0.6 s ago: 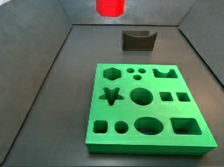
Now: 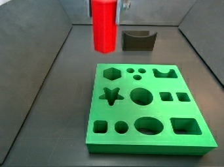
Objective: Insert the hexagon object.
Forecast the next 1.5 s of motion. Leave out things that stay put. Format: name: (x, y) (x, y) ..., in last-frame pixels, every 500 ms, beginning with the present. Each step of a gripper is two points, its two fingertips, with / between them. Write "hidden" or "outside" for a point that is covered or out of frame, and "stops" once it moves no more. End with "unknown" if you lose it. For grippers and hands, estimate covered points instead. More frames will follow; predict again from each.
red hexagonal peg: (104, 25) (106, 42) (110, 55) (116, 63)
robot gripper: (90, 17)/(118, 24) (94, 35)/(118, 44) (99, 49)/(121, 57) (105, 59)/(126, 67)

